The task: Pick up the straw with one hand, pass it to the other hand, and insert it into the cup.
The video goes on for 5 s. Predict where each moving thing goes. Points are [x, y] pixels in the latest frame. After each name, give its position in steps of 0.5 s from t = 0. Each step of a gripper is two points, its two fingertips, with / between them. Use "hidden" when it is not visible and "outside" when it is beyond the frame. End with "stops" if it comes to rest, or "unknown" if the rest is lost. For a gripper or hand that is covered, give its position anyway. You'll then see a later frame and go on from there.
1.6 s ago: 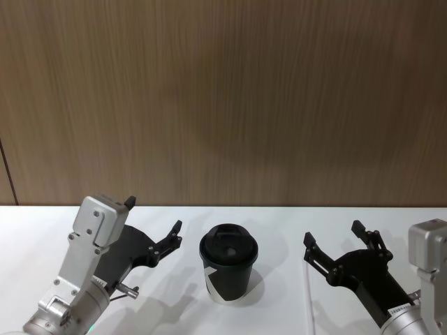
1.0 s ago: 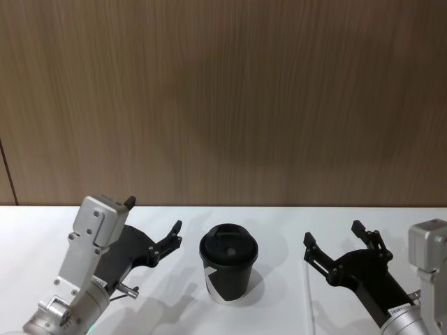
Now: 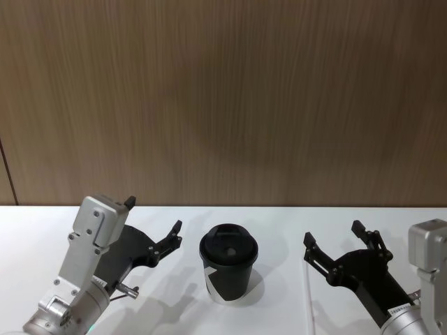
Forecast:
robot's right gripper: [309, 235]/[356, 223] [309, 235]/[356, 223] [307, 245]/[352, 231] [290, 272]/[334, 256] [288, 290]/[331, 273] [292, 305]/[335, 287] [292, 312]/[334, 295] [290, 324]/[333, 305] [290, 333]/[331, 314] [288, 334]/[330, 316] [295, 331]/[323, 320]

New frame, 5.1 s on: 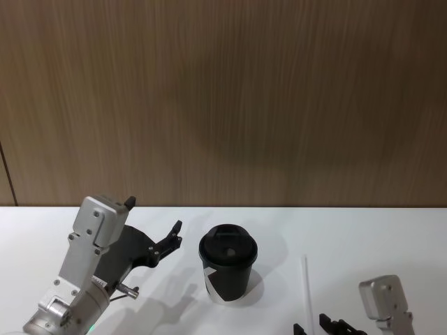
white plastic straw: [308, 301] [297, 301] [291, 301] [307, 287] [333, 253] [342, 211] [327, 180] [298, 163] [281, 156] [268, 151] [262, 149]
robot's left gripper: [134, 198]/[178, 222] [134, 198]/[178, 222] [134, 198]/[178, 222] [134, 198]/[178, 222] [134, 198]/[178, 222] [134, 198]/[178, 222] [134, 198]/[178, 222] [134, 198]/[178, 222] [134, 198]/[178, 222] [140, 197]/[184, 222] [160, 192]/[202, 218]
robot's right gripper: [297, 330]/[321, 321] [307, 329]/[313, 327] [310, 329]/[311, 328] [319, 316]/[321, 315] [353, 281]/[355, 280] [365, 238]/[367, 237] [353, 207]/[354, 206] [330, 192]/[331, 190] [310, 184]/[311, 182] [305, 183]/[306, 180] [303, 182]/[305, 180]

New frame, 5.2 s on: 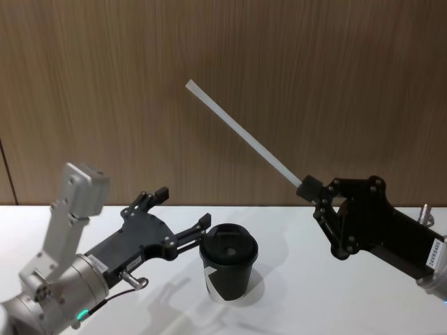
robot's left gripper: [167, 189]/[208, 216] [183, 182]/[218, 209] [196, 158]/[223, 187] [204, 124]/[221, 149] [210, 122]/[227, 142] [229, 124]/[248, 143] [239, 125]/[261, 144] [242, 125]/[263, 144] [246, 124]/[264, 139] [250, 129]/[257, 135] [249, 133]/[250, 134]

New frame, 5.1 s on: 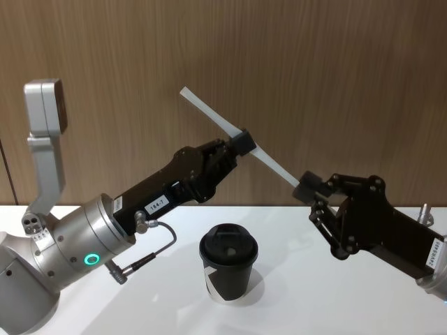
white plastic straw: [260, 153] [260, 154] [260, 154] [251, 156] [240, 170] [227, 180] [217, 187] [214, 192] [213, 195] [213, 198] [214, 200]
robot's left gripper: [249, 134]/[250, 134] [249, 134]/[250, 134] [248, 134]/[249, 134] [244, 139]/[245, 140] [239, 154]/[241, 155] [225, 165]/[227, 166] [217, 172]/[219, 173] [213, 181]/[215, 182] [213, 182]/[214, 183] [215, 184]/[216, 185] [215, 186]/[217, 188]
robot's right gripper: [300, 184]/[304, 176] [289, 195]/[308, 162] [283, 208]/[315, 151] stops

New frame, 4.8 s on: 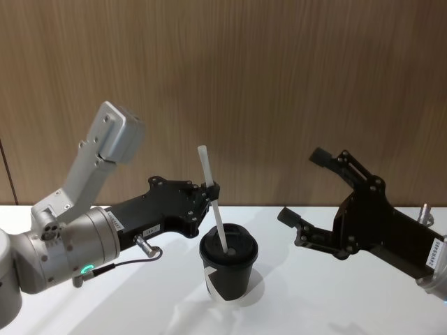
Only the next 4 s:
white plastic straw: [214, 200] [214, 201] [221, 229] [227, 251] stops
robot's left gripper: [215, 185]/[217, 187] [215, 187]/[217, 189] [217, 190]/[219, 191] [215, 184]/[231, 197] [207, 178]/[239, 205] [203, 167]/[240, 199] [197, 144]/[239, 179] [191, 126]/[237, 161] [189, 119]/[236, 155]
robot's right gripper: [283, 209]/[315, 151] [283, 209]/[315, 151] [283, 209]/[315, 151] [283, 209]/[315, 151] [284, 204]/[317, 148] [290, 156]/[330, 116] [288, 139]/[329, 113] [280, 163]/[318, 136] [278, 172]/[315, 145]

